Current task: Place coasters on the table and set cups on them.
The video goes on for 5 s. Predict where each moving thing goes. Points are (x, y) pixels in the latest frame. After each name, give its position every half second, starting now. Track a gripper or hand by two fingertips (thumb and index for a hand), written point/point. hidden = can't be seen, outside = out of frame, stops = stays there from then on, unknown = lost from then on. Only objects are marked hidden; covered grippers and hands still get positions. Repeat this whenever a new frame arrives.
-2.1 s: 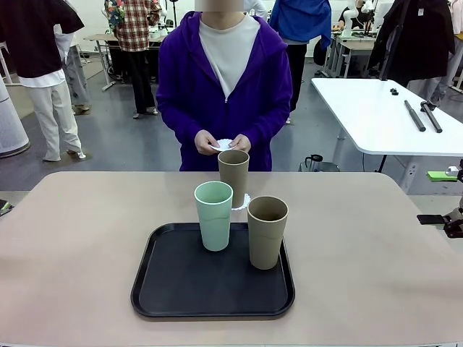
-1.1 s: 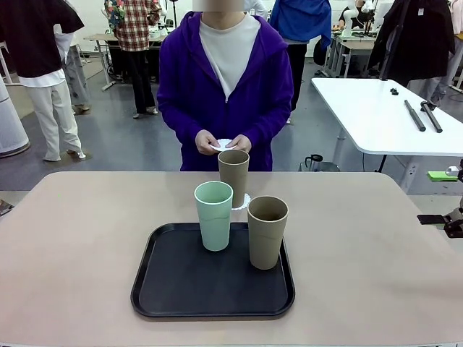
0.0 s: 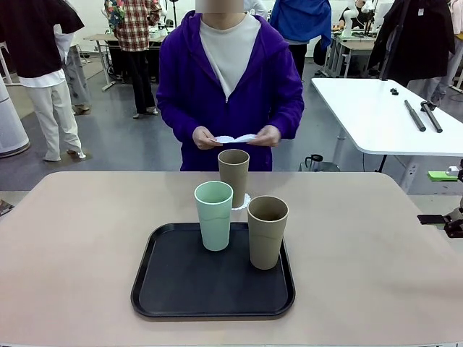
white scalloped coaster: (245, 138) (325, 180) (357, 204) stops
white scalloped coaster: (222, 140) (221, 139) (219, 140) (215, 142) (207, 144) (205, 144) (206, 145) (217, 147) stops
hand on the left: (216, 140)/(221, 145) (214, 139)/(220, 144) (213, 139)/(219, 144) (209, 141)/(213, 146) (202, 142)/(205, 147) (199, 143)/(203, 148) (200, 143)/(204, 148) (211, 145)/(214, 150) stops
hand on the right: (255, 136)/(248, 142) (326, 173)/(330, 174) (342, 183)/(355, 185) (263, 155)/(267, 161) (211, 142)/(205, 148) (209, 143)/(202, 149) (210, 144)/(203, 150) (221, 145)/(214, 152) (224, 147)/(218, 153) (222, 147)/(216, 153) outside
robot's right gripper: (420, 217)/(428, 177) (420, 217)/(428, 177) (420, 217)/(428, 177) (420, 217)/(428, 177) (420, 217)/(428, 177) (420, 217)/(428, 177) (417, 215)/(418, 181) (403, 193)/(391, 186) (361, 191)/(348, 196) (362, 189)/(349, 194) (341, 179)/(340, 190)

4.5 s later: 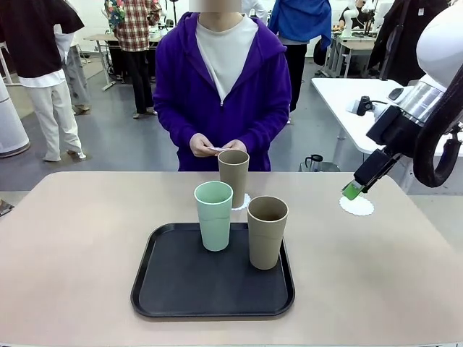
white scalloped coaster: (219, 149) (218, 148) (217, 147) (215, 146) (214, 144) stops
robot's right gripper: (362, 189)/(349, 194) (341, 179)/(340, 190) (339, 184)/(351, 195) (334, 194)/(337, 205) (336, 192)/(341, 203) (325, 196)/(334, 213) (311, 207)/(319, 228) (301, 210)/(308, 228) (293, 211)/(299, 229) (283, 222)/(290, 241) (278, 222)/(286, 243)

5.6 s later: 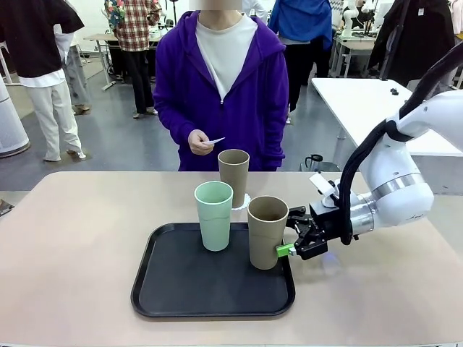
brown cup: (267, 232) (266, 232) (265, 232) (264, 227) (273, 184) (282, 150) (306, 139) (341, 131) (368, 126) (394, 122) (403, 121)
robot's right gripper: (270, 225)/(278, 247) (260, 228)/(270, 251) (254, 238)/(257, 246) (254, 229)/(260, 246) (266, 190)/(267, 204) (276, 152)/(278, 166) (277, 153)/(279, 167) (324, 140)/(326, 153) (390, 131)/(389, 140) stops

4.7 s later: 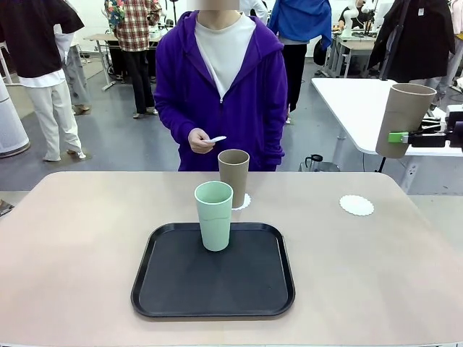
brown cup: (404, 120) (403, 122) (392, 140) (380, 159) (370, 168) (367, 173) (365, 178) stops
robot's right gripper: (391, 130)/(390, 137) (392, 130)/(390, 137) (378, 148)/(378, 160) (371, 164)/(370, 176) (361, 173)/(361, 183) (359, 178)/(359, 188) (357, 183)/(357, 193) (357, 184)/(357, 195) (358, 183)/(358, 195) (358, 185)/(359, 197) (361, 189)/(361, 202)

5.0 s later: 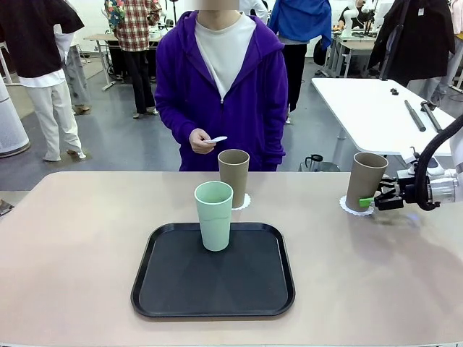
robot's right gripper: (361, 189)/(361, 202) (371, 190)/(370, 203) (401, 192)/(397, 201) (425, 169)/(411, 176) (443, 154)/(418, 163) (440, 159)/(413, 169) (440, 158)/(414, 167) (440, 158)/(414, 167) outside/(449, 175) outside outside

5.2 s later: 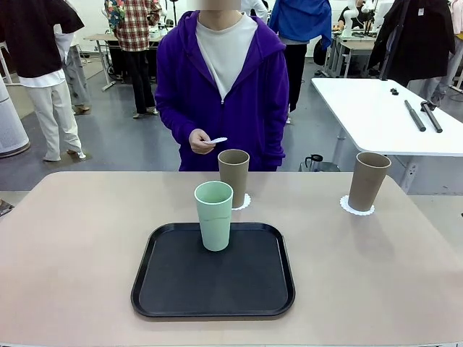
white scalloped coaster: (216, 140) (216, 141) (184, 141) (111, 180) (88, 198) (80, 208) stops
hand on the left: (210, 140)/(215, 145) (211, 140)/(217, 145) (178, 139)/(186, 146) (107, 176)/(98, 175) (92, 182)/(80, 179) (94, 178)/(84, 176) outside outside outside outside outside
robot's left gripper: outside outside outside outside outside outside outside outside outside (6, 168)/(4, 187) (62, 175)/(52, 174)
robot's right gripper: (462, 219)/outside (460, 220)/outside outside outside stops

